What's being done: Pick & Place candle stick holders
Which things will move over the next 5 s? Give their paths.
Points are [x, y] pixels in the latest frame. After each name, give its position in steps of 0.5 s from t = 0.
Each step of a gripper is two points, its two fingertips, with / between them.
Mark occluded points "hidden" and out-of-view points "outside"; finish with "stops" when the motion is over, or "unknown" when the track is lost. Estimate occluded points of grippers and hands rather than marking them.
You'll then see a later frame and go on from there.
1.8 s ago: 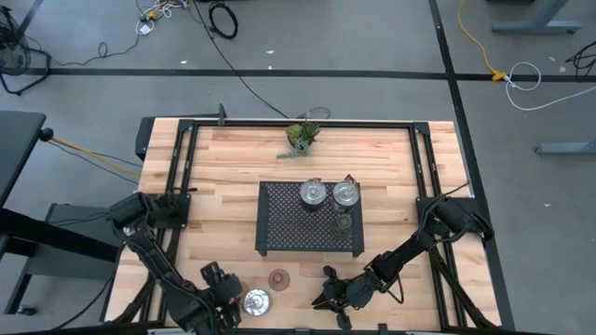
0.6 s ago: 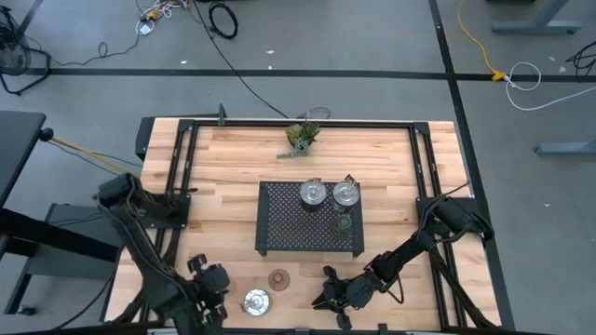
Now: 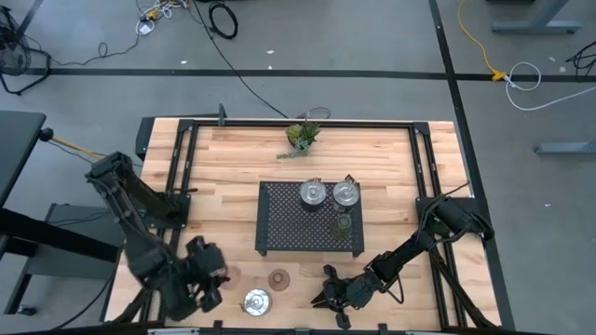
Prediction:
pink glass candle holder: [228, 277] [272, 253] [304, 234] [312, 227] [314, 225] stops
robot's left gripper: [228, 269]/[231, 279] [283, 236]/[285, 247] [308, 225]/[310, 235] [317, 219]/[319, 229] [316, 218]/[318, 228] [316, 217]/[319, 230] [316, 217]/[319, 229] [310, 217]/[312, 229] [305, 213]/[307, 226] [289, 225]/[292, 238] [277, 260]/[279, 275]

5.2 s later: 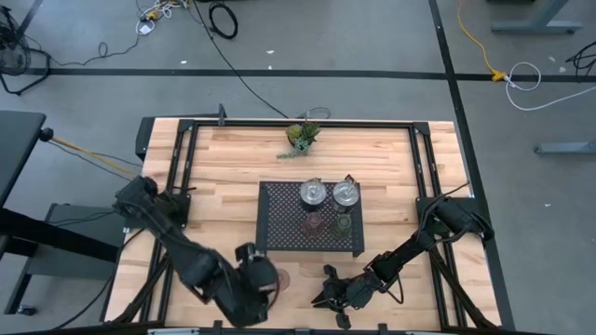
robot's left gripper: [273, 276]/[275, 290] [280, 280]/[283, 293] [276, 276]/[280, 287] [278, 273]/[282, 285] stops

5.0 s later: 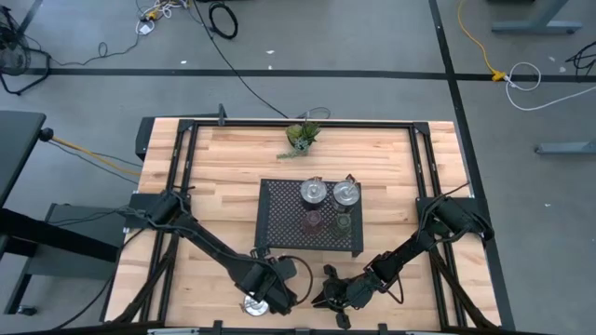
robot's left gripper: [277, 272]/[281, 283] [285, 274]/[288, 287] [277, 247]/[281, 260] [286, 223]/[290, 235] [282, 219]/[286, 230] [282, 216]/[286, 227] [283, 216]/[288, 230] [285, 213]/[290, 227] [286, 209]/[291, 223] [269, 218]/[275, 233] [250, 255]/[256, 271]

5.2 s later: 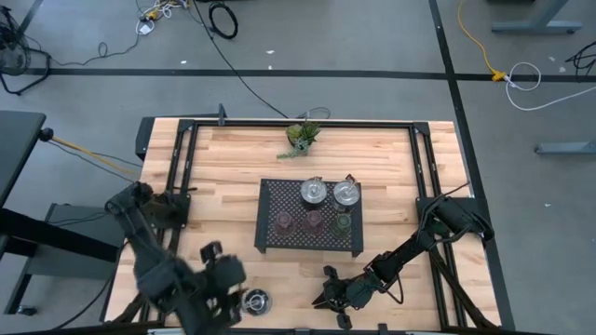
glass jar with silver lid: [256, 301] [256, 301] [256, 301] [256, 301] [256, 301] [257, 301] [261, 301] [264, 301] [264, 301] [265, 300] [272, 298]
robot's left gripper: [244, 273]/[249, 289] [233, 298]/[236, 315] [230, 296]/[232, 312] [237, 297]/[239, 317] [238, 292]/[241, 324] [235, 290]/[240, 320] [231, 290]/[236, 319] [244, 285]/[250, 312] [247, 288]/[254, 314] [254, 289]/[261, 315] [268, 286]/[276, 312]

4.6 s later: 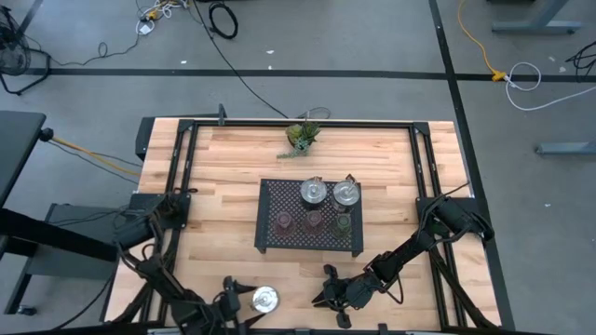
glass jar with silver lid: [265, 300] [274, 297] [281, 298] [284, 299] [284, 300] [284, 300] [285, 301] [288, 305] [282, 297] [264, 267] [245, 217]
robot's left gripper: [258, 289]/[265, 314] [270, 286]/[278, 312] [279, 285]/[285, 312] [285, 285]/[291, 312] [289, 284]/[294, 312] [289, 285]/[294, 310] [289, 285]/[294, 310] [293, 292]/[296, 319] [284, 284]/[290, 314] [264, 250]/[274, 280] [241, 197]/[255, 223]
robot's right gripper: [312, 307]/[312, 304] [312, 307]/[312, 304] [309, 306]/[308, 302] [299, 300]/[299, 297] stops

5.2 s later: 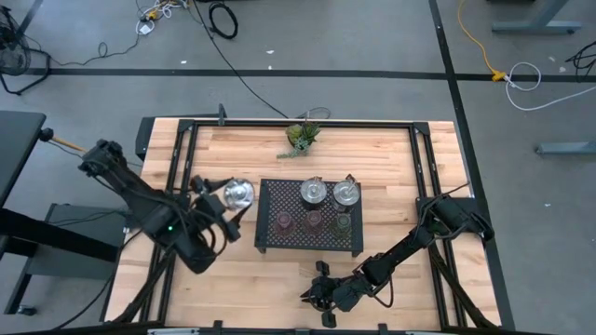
glass jar with silver lid: [238, 195] [240, 186] [268, 181] [278, 181] [281, 181] [283, 184] [284, 188] stops
robot's left gripper: [235, 181]/[252, 204] [236, 172]/[253, 193] [265, 168]/[278, 190] [277, 169]/[286, 192] [281, 169]/[289, 192] [284, 172]/[291, 195] [286, 178]/[291, 201] stops

